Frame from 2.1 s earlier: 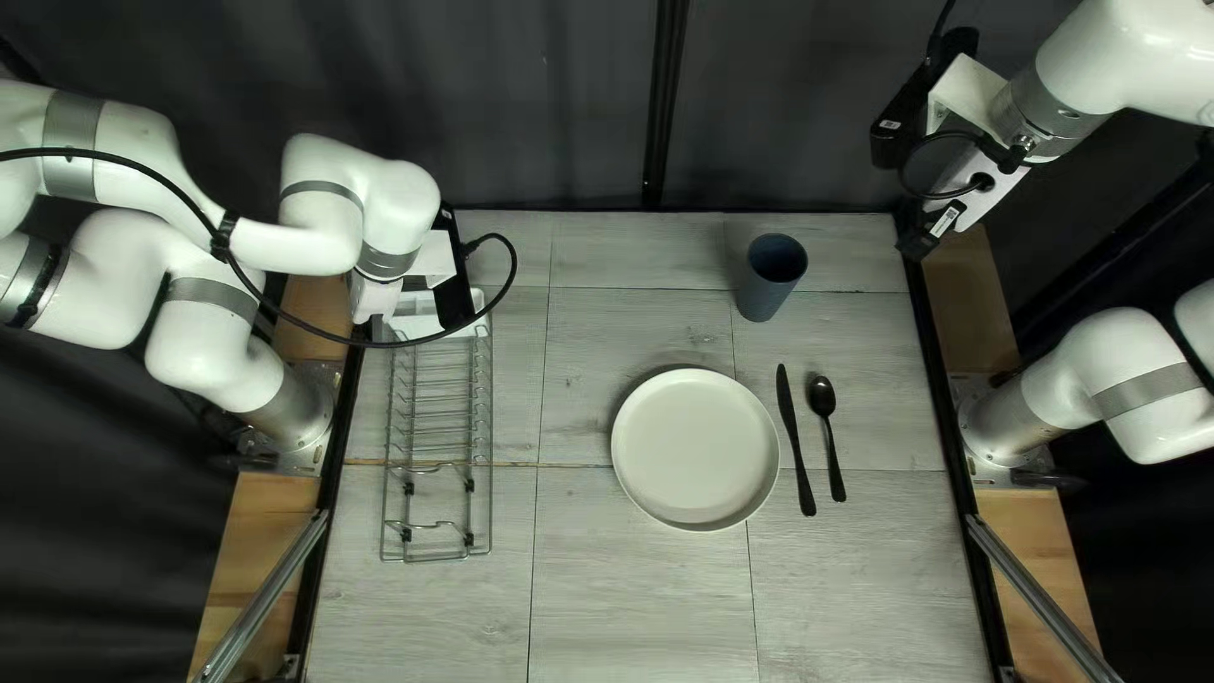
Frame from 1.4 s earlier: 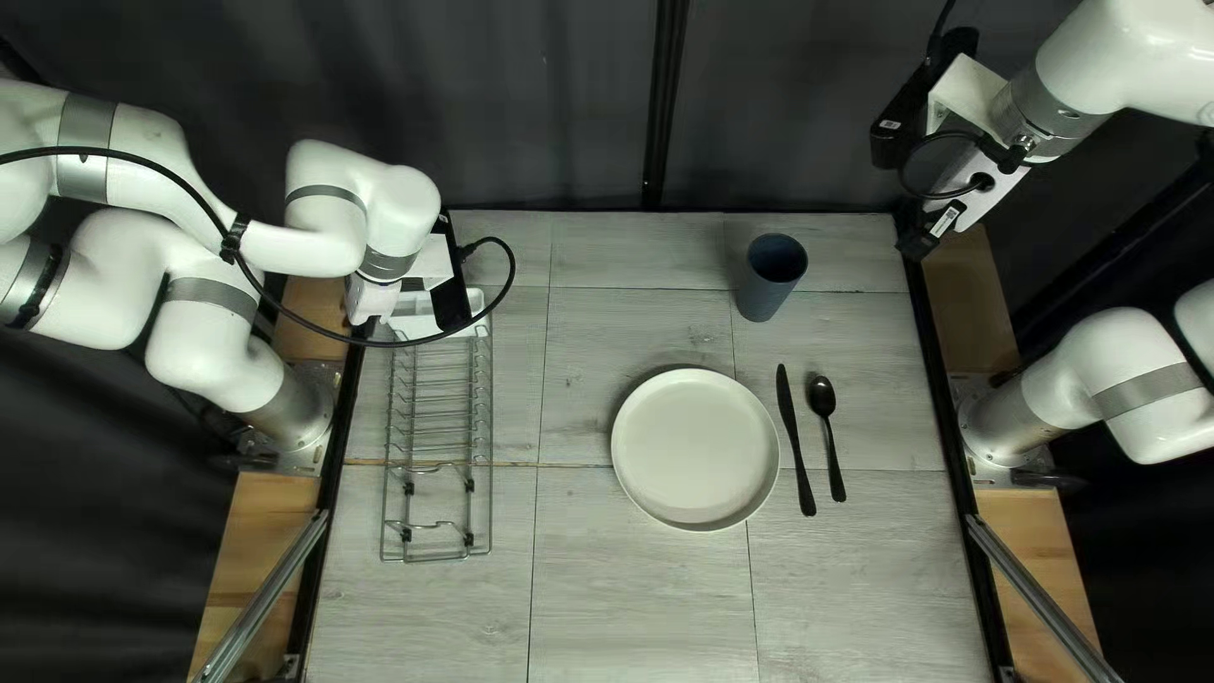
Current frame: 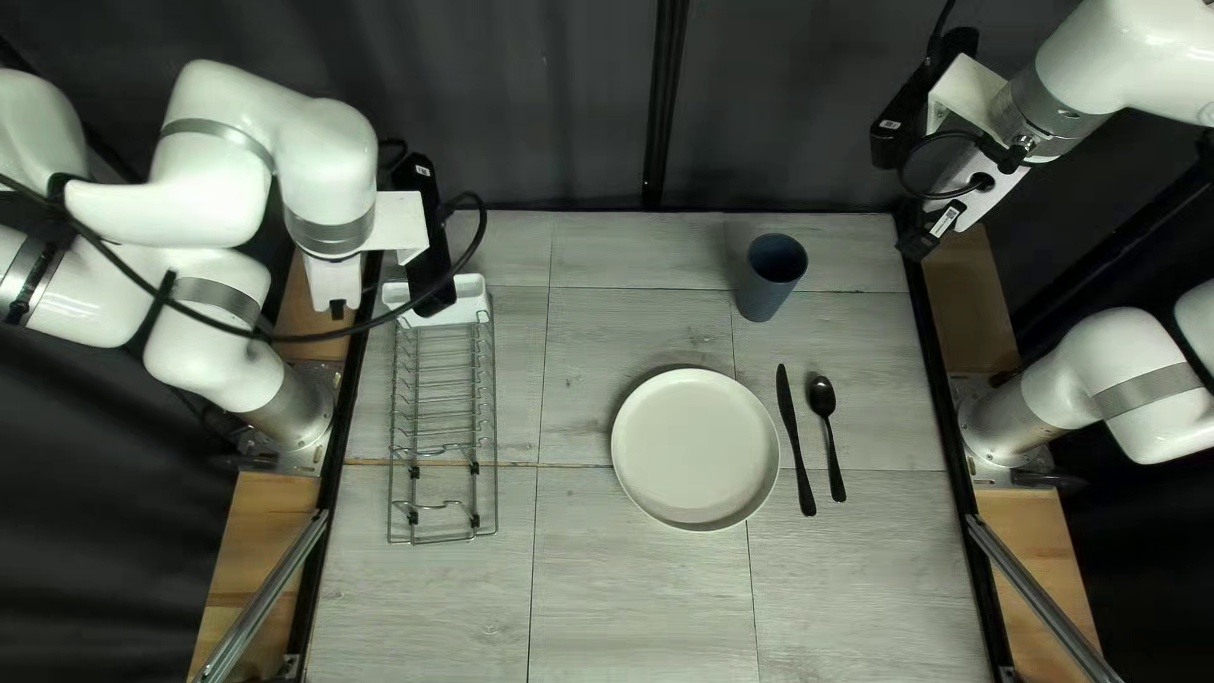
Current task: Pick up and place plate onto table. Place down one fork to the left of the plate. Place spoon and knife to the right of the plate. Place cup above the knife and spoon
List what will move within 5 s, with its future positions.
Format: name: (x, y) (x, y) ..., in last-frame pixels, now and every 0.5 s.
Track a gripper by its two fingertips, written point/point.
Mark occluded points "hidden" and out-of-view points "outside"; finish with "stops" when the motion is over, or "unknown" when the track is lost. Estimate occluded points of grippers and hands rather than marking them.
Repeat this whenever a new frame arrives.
dark metal fork: hidden hidden hidden (592, 361) (603, 357) (619, 347) stops
robot's left gripper: (333, 296)/(333, 296) (416, 324)/(416, 324) (505, 354)/(505, 354) (518, 372)/(518, 372) (534, 362)/(534, 362) (558, 337)/(558, 337) stops
robot's right gripper: (911, 246)/(946, 194) (911, 246)/(946, 194) (911, 246)/(946, 194) (911, 246)/(946, 194) (911, 246)/(946, 194) (911, 246)/(946, 194) (911, 246)/(946, 194) (908, 260)/(933, 213) (861, 350)/(883, 294) (844, 391)/(870, 329) (828, 438)/(851, 363)

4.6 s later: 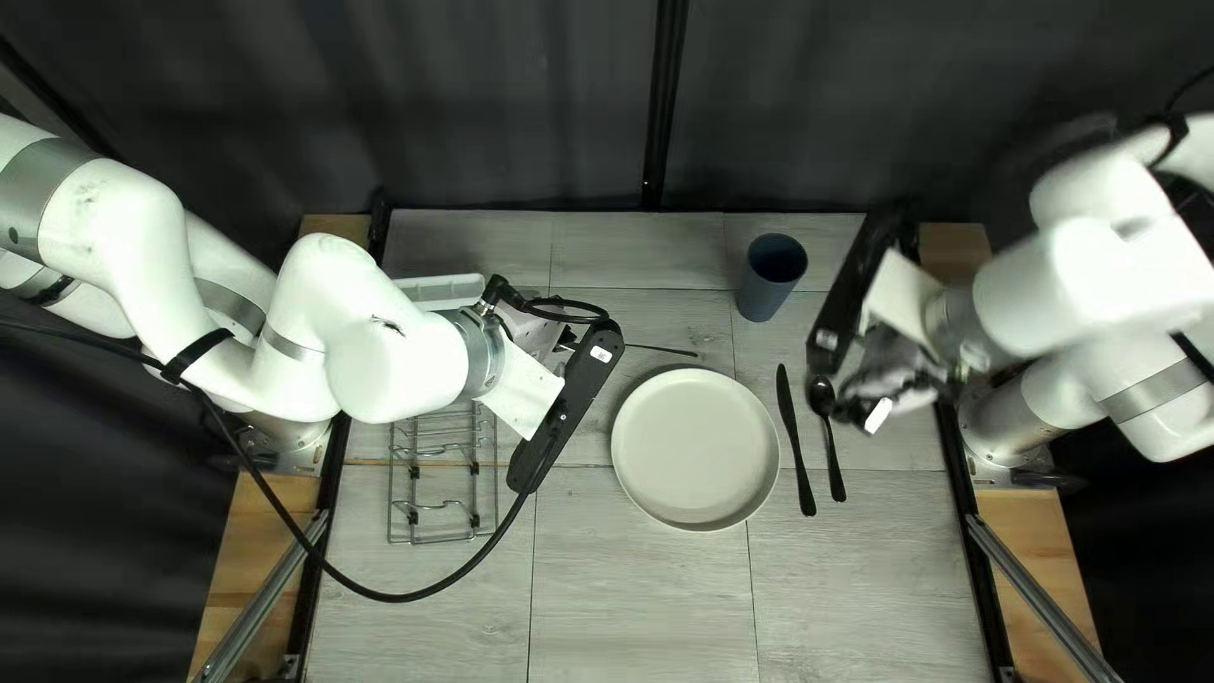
robot's left gripper: (558, 337)/(558, 337) (558, 337)/(558, 337) (558, 337)/(558, 337) (558, 337)/(558, 337) (558, 337)/(558, 337) (558, 337)/(558, 337) (558, 337)/(558, 337) (558, 337)/(558, 337) (558, 337)/(558, 337) (558, 337)/(558, 337) (573, 305)/(534, 369)
robot's right gripper: (839, 409)/(867, 344) (829, 438)/(852, 363) (792, 440)/(814, 367) (788, 435)/(809, 363) (756, 434)/(783, 362) (751, 435)/(780, 363) (744, 434)/(778, 365) (705, 418)/(740, 349) (688, 368)/(691, 361) stops

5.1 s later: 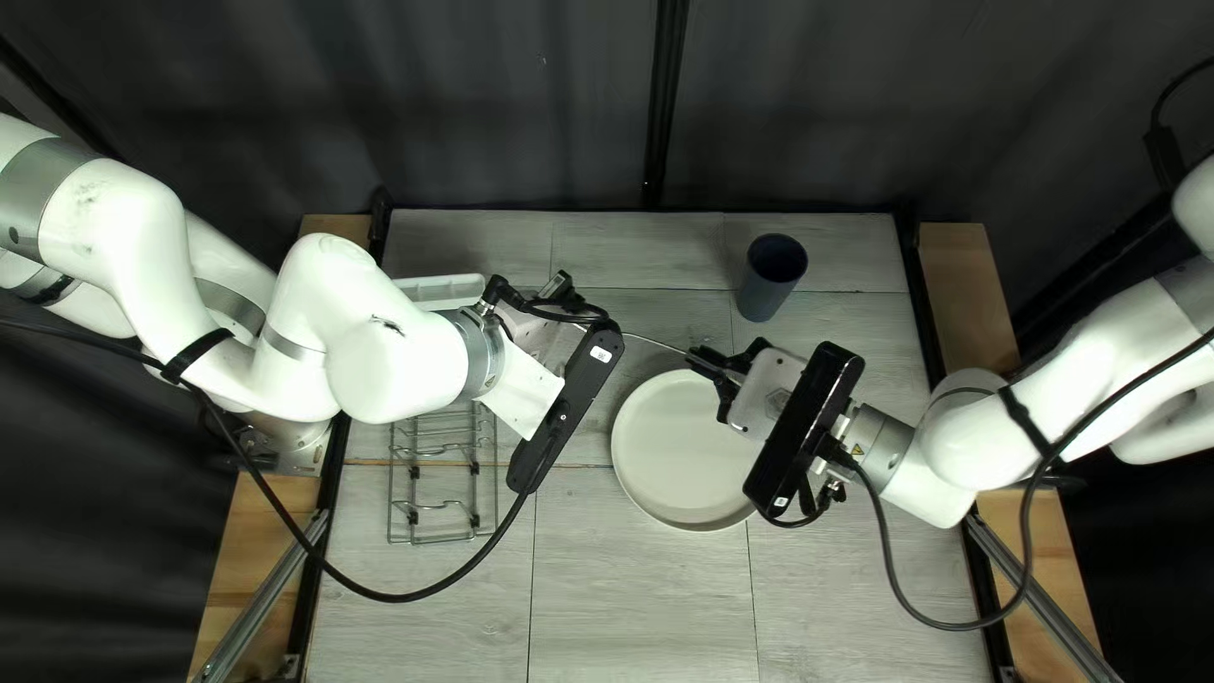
dark metal fork: (630, 338) (672, 353) (676, 355) (680, 358) (683, 360) (686, 363) (685, 365) (685, 367) (690, 368) (697, 370) (700, 370)
robot's left gripper: (573, 305)/(534, 369) (573, 305)/(534, 369) (573, 305)/(534, 369) (573, 305)/(534, 369) (573, 305)/(534, 369) (573, 305)/(534, 369) (573, 305)/(534, 369) (573, 305)/(534, 369) (573, 305)/(534, 369) (573, 305)/(534, 369) (593, 297)/(558, 375)
robot's right gripper: (694, 362)/(694, 362) (733, 371)/(733, 371) (738, 376)/(738, 376) (741, 365)/(741, 365) (749, 369)/(749, 369) (748, 369)/(748, 369) (749, 370)/(749, 370) (748, 377)/(748, 377) stops

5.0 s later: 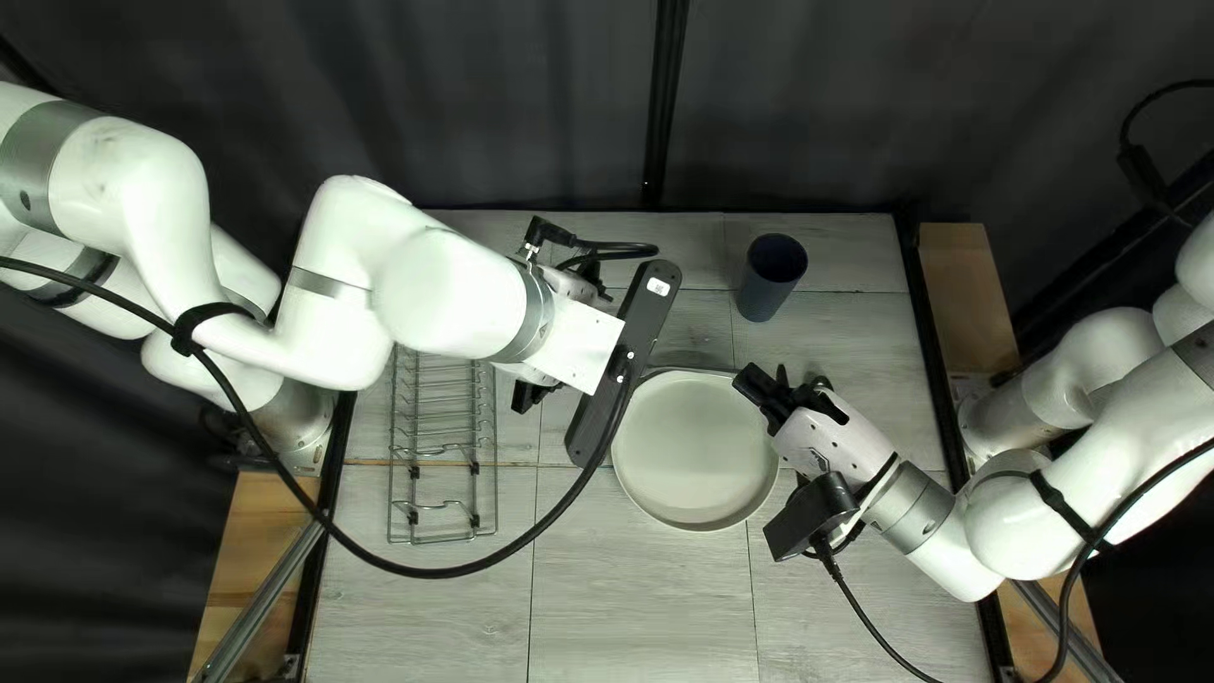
dark metal fork: (700, 370) (700, 370) (700, 370) (700, 370) (700, 370) (700, 370) (700, 370) (697, 370) (672, 368) (603, 361) (571, 366)
robot's left gripper: (593, 297)/(559, 375) (594, 298)/(560, 376) (598, 307)/(572, 387) (610, 313)/(592, 387) (617, 321)/(614, 396) (616, 322)/(612, 393) (614, 366)/(614, 366) (614, 366)/(614, 366) (591, 361)/(591, 361) (539, 350)/(539, 350) (508, 336)/(508, 336)
robot's right gripper: (746, 383)/(746, 383) (746, 383)/(746, 383) (746, 383)/(746, 383) (746, 383)/(746, 383) (746, 383)/(746, 383) (746, 383)/(746, 383) (746, 383)/(746, 383) (745, 386)/(748, 381) (743, 408)/(767, 370) stops

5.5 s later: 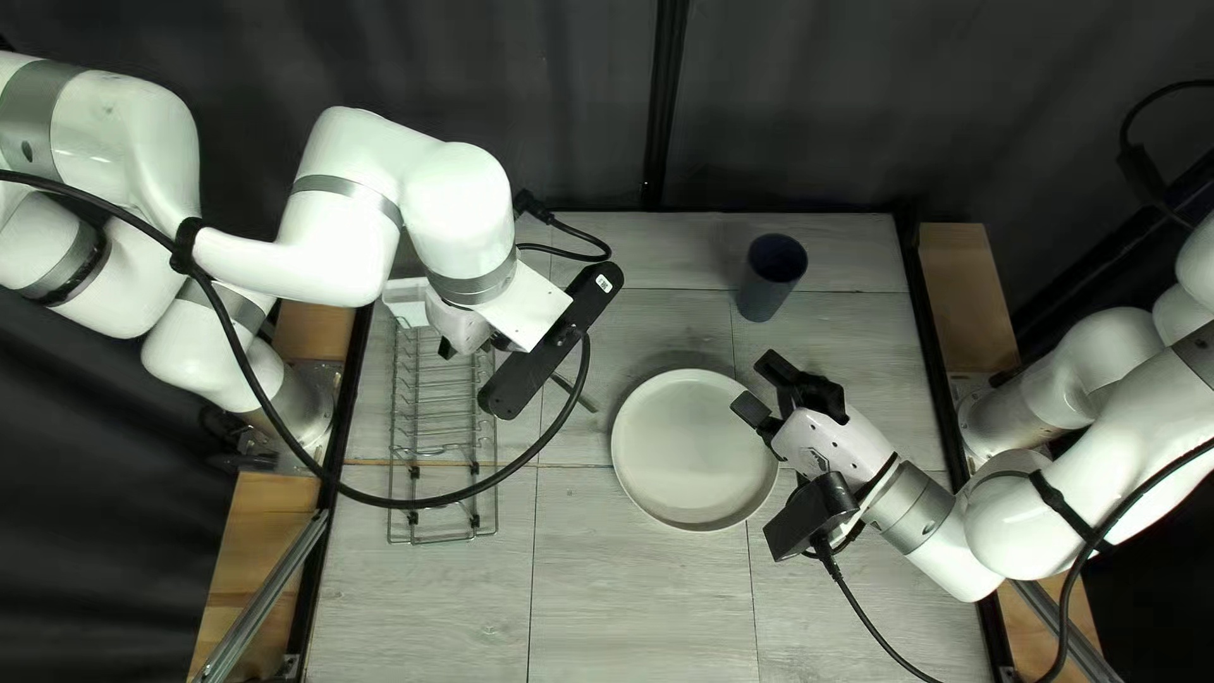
dark metal fork: (539, 370) (539, 370) (539, 370) (540, 382) (544, 408) (547, 430) (551, 436) (568, 443) (575, 452) stops
robot's left gripper: (486, 331)/(486, 331) (486, 331)/(486, 331) (486, 331)/(486, 331) (486, 331)/(486, 331) (508, 352)/(508, 352) (518, 367)/(518, 367) (545, 379)/(545, 379) (571, 394)/(571, 394) (575, 405)/(575, 405) (574, 412)/(574, 412) (601, 411)/(543, 408)
robot's right gripper: (743, 408)/(767, 370) (756, 390)/(771, 347) (807, 354)/(804, 285) (851, 319)/(822, 245) stops

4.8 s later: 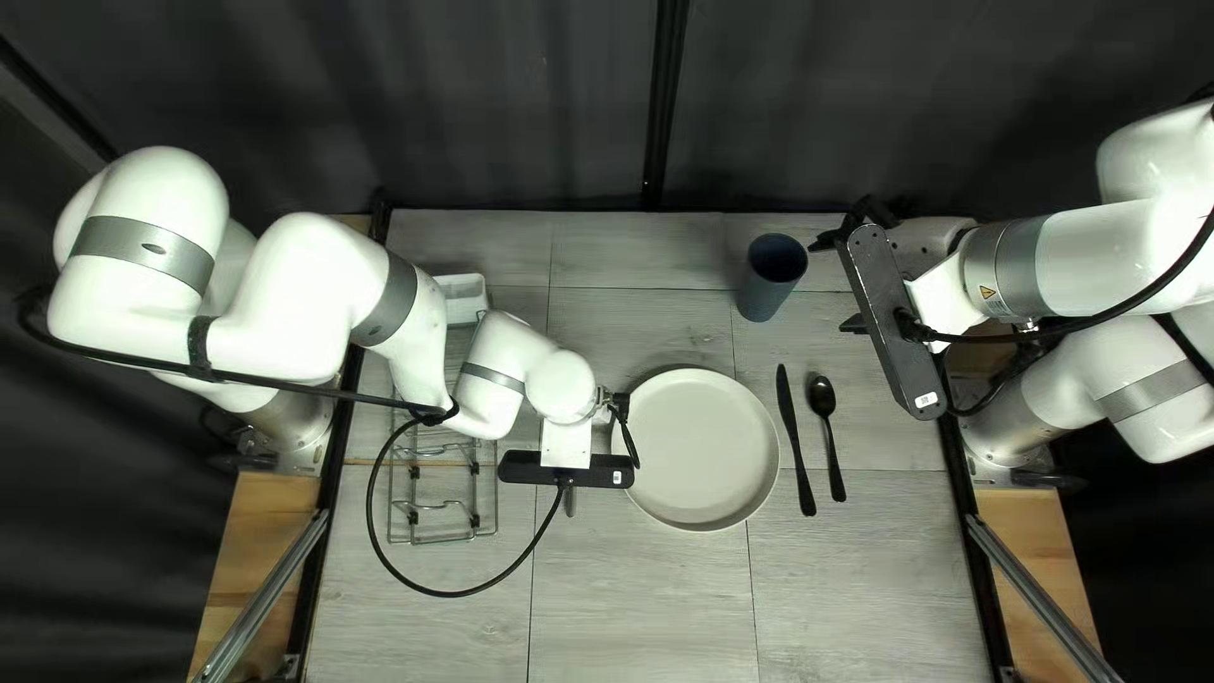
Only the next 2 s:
robot's left gripper: (576, 412)/(575, 412) (599, 407)/(542, 404) (585, 369)/(522, 373) (547, 328)/(481, 356) (527, 326)/(463, 366)

